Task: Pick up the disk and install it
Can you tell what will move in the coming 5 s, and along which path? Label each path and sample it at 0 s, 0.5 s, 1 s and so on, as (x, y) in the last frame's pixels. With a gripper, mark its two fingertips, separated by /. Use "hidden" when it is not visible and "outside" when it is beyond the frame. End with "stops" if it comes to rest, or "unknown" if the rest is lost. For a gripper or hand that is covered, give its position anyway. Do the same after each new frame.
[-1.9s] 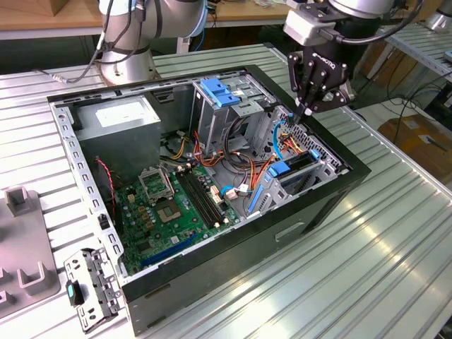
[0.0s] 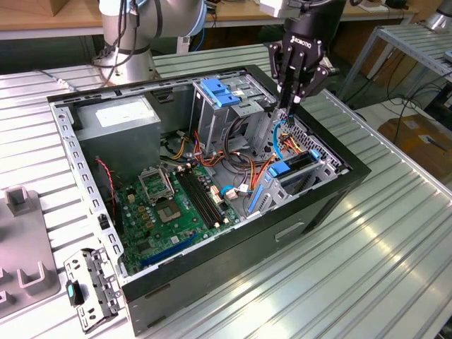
gripper: (285, 108)/(291, 112) (282, 110)/(291, 115) (282, 113)/(290, 119) (284, 117)/(292, 122) (287, 119)/(291, 121) (293, 125)/(296, 127) (293, 126)/(295, 127) (294, 129)/(297, 130) (296, 133)/(298, 134) (298, 138)/(301, 140) (296, 141)/(299, 143)

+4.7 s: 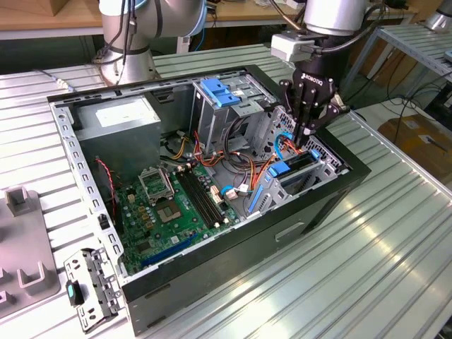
gripper: (300, 140)/(302, 142) (294, 141)/(297, 143) (293, 144)/(296, 146) (296, 146)/(298, 148) (296, 146)/(299, 148) (296, 146)/(299, 148) (296, 146)/(299, 148) (296, 147)/(299, 149) (298, 149)/(300, 151) stops

